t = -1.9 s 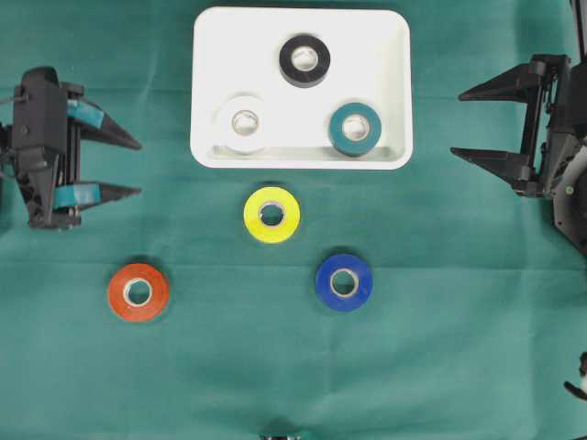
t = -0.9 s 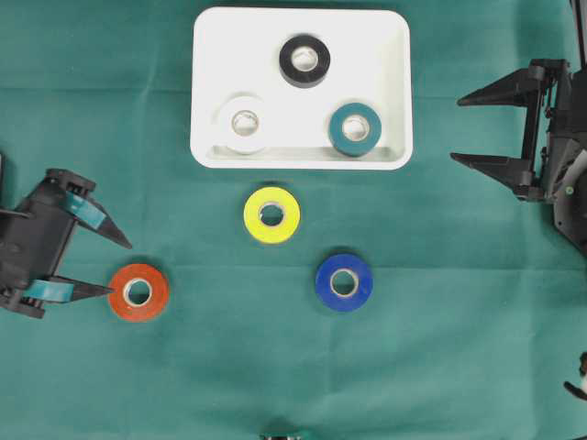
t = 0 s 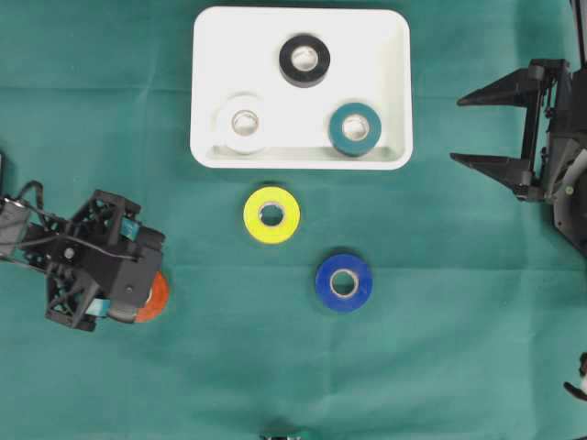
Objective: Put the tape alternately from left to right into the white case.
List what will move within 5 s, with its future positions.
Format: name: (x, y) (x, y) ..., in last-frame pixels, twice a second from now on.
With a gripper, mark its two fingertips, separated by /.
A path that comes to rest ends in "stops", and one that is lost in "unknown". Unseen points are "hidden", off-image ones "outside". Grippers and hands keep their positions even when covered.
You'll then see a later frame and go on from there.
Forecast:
red tape roll: (138, 292) (138, 292) (133, 288) (148, 287) (170, 273) (217, 213) (238, 125) (241, 58) (240, 44) (241, 56) (242, 62)
robot's left gripper: (145, 250)/(127, 294) (144, 246)/(131, 280) (141, 256)/(136, 270) (138, 256)/(132, 271) (185, 253)/(180, 268) (229, 206)/(226, 221) (236, 82)/(238, 97) (235, 6)/(239, 20) (236, 4)/(240, 18) outside/(241, 38) outside/(215, 44)

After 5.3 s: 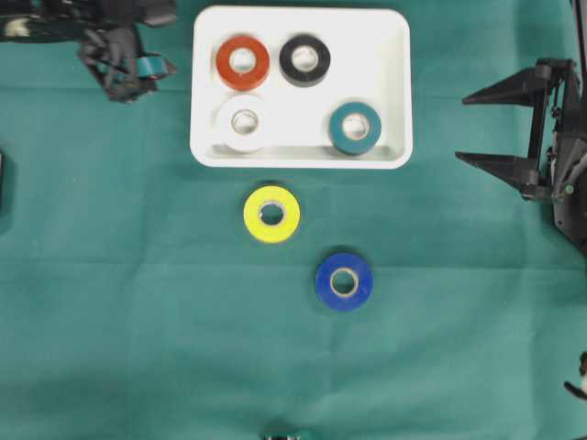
robot's left gripper: (155, 10)/(170, 62) (132, 37)/(146, 90) (129, 122)/(126, 179) (109, 148)/(99, 207) (104, 148)/(94, 207) stops
robot's right gripper: (456, 144)/(463, 97) (456, 144)/(463, 97) (456, 144)/(463, 97) (456, 148)/(462, 101) (463, 205)/(456, 156) (447, 212)/(439, 163) (361, 225)/(352, 175) (260, 232)/(254, 182) (251, 227)/(249, 179) (274, 229)/(275, 182) (270, 233)/(271, 188)

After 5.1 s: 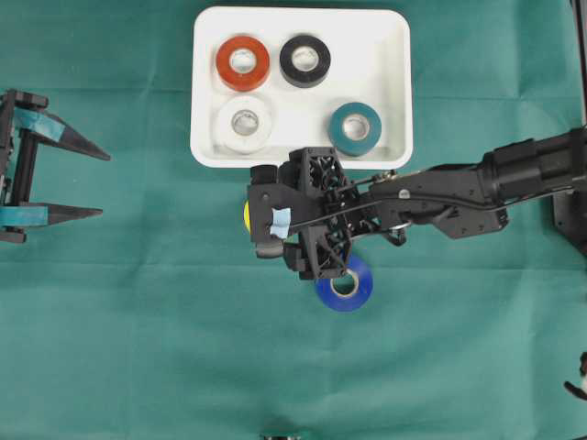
yellow tape roll: (271, 214) hidden (273, 214) (271, 211) (278, 170) (290, 106) (302, 41) (323, 49) (345, 58) (359, 64) (360, 64)
robot's right gripper: (271, 235)/(273, 190) (268, 247)/(269, 205) (267, 238)/(268, 217) (267, 230)/(267, 224) (265, 223)/(266, 216) (272, 143)/(273, 136) (286, 52)/(289, 46) (336, 51)/(340, 45) (345, 58)/(348, 52) (337, 76)/(356, 40) (357, 73)/(375, 39)

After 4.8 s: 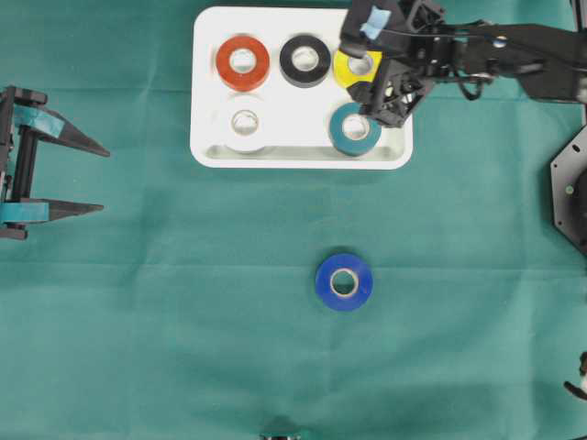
robot's left gripper: (101, 146)/(93, 203) (101, 146)/(93, 203) (103, 144)/(95, 202) (107, 165)/(94, 223) (135, 198)/(116, 255) (248, 225)/(230, 281) (336, 244)/(320, 299) (357, 253)/(341, 306) (350, 261)/(330, 311) (351, 263)/(332, 311) (343, 277)/(323, 321)
robot's right gripper: (342, 74)/(360, 40) (382, 88)/(396, 51) (419, 136)/(425, 97) (425, 140)/(430, 100) (424, 140)/(429, 100) (425, 143)/(430, 103) (428, 145)/(433, 105) (430, 145)/(435, 105) (431, 144)/(436, 104) (432, 145)/(437, 105) (436, 149)/(440, 110)

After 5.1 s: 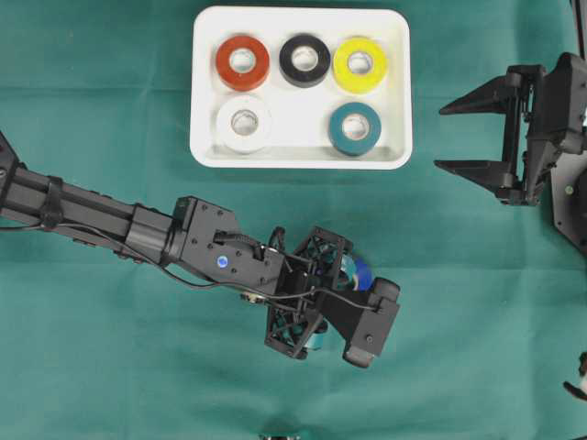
blue tape roll: (344, 282) (339, 281) (337, 276) (338, 248) (325, 190) (312, 142) (306, 121) (304, 123) (304, 128) stops
robot's left gripper: (345, 278)/(325, 322) (339, 291)/(333, 305) (335, 291)/(329, 305) (340, 267)/(333, 283) (321, 195)/(317, 210) (314, 142)/(312, 157) (313, 125)/(311, 141) (314, 120)/(309, 148) (315, 109)/(307, 155) (267, 112)/(261, 161) (218, 108)/(215, 159)

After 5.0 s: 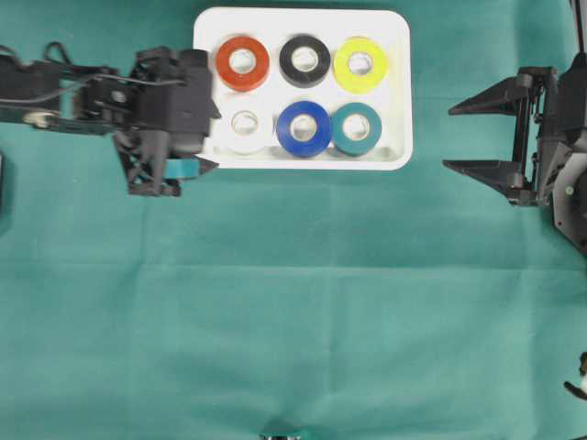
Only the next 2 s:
robot's left gripper: (216, 107)/(214, 159) (181, 95)/(182, 150) (135, 104)/(135, 160) (107, 109)/(107, 166) (84, 114)/(83, 170)
robot's right gripper: (444, 148)/(449, 109) (447, 148)/(452, 110) (454, 150)/(459, 111) (454, 150)/(458, 112) (458, 148)/(462, 109)

